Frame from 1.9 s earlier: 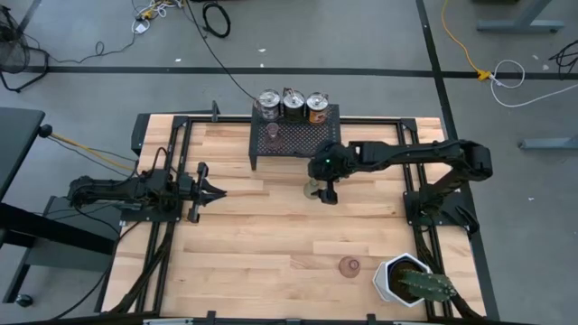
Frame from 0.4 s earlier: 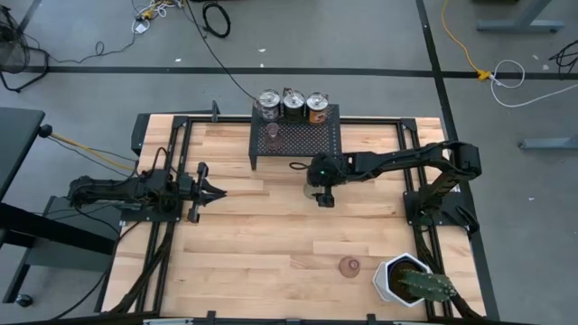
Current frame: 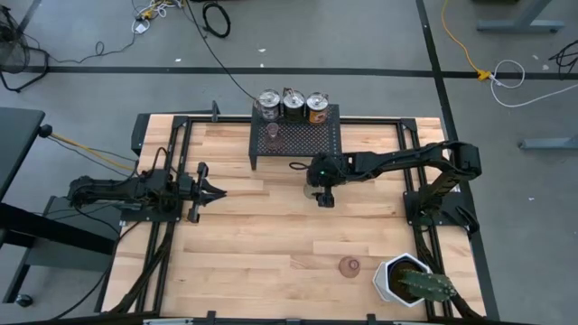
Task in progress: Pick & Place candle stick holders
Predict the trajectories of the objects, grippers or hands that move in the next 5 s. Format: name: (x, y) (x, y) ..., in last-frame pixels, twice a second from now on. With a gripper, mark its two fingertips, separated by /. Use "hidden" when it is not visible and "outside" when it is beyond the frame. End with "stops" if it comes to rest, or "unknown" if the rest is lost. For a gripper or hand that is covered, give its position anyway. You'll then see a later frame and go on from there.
green glass candlestick holder: (312, 189) (312, 189) (312, 189) (312, 189) (312, 189) (312, 189) (312, 187) (312, 185) (312, 184) (307, 180) (304, 176)
robot's right gripper: (311, 194)/(312, 174) (311, 192)/(312, 176) (312, 192)/(312, 177) (312, 191)/(312, 178) (312, 190)/(312, 179) (312, 189)/(312, 179) (312, 189)/(312, 179) (311, 188)/(311, 178) (310, 189)/(310, 178) (304, 181)/(304, 170) (302, 176)/(302, 164)

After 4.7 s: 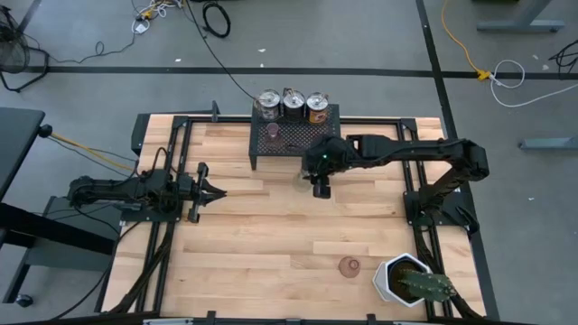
green glass candlestick holder: (304, 179) (304, 174) (304, 168) (303, 163) (304, 162) (304, 159) (302, 151) (302, 145) (300, 144) (299, 140) (298, 138)
robot's right gripper: (303, 179)/(303, 168) (301, 174)/(302, 163) (303, 169)/(304, 158) (305, 160)/(305, 148) (306, 159)/(307, 148) (306, 156)/(306, 145) (301, 149)/(303, 138) (302, 141)/(304, 130) (299, 141)/(301, 130) (300, 138)/(302, 128) (299, 134)/(301, 123)

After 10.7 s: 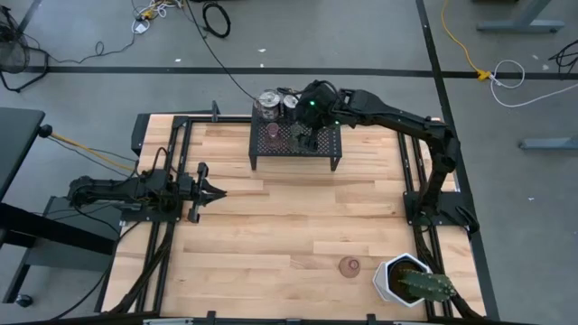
robot's right gripper: (296, 138)/(303, 115) (295, 146)/(300, 122) (292, 168)/(292, 142) (291, 181)/(289, 154) (291, 187)/(288, 160) (290, 190)/(288, 163) (298, 196)/(295, 169) (320, 214)/(313, 187) (347, 239)/(329, 217) (355, 257)/(332, 241) (357, 266)/(334, 251)

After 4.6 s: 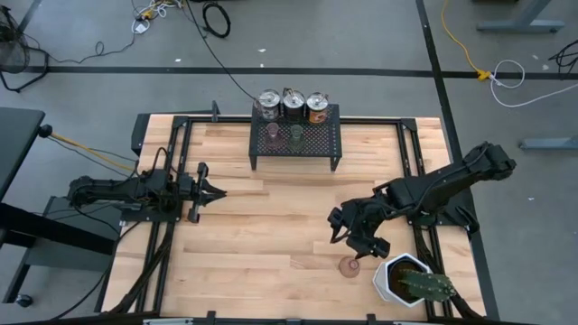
robot's right gripper: (356, 260)/(332, 243) (358, 268)/(334, 253) (358, 275)/(335, 260) (358, 276)/(337, 259) (357, 276)/(338, 257) (360, 278)/(341, 259) (359, 280)/(342, 260) (357, 273)/(345, 256) stops

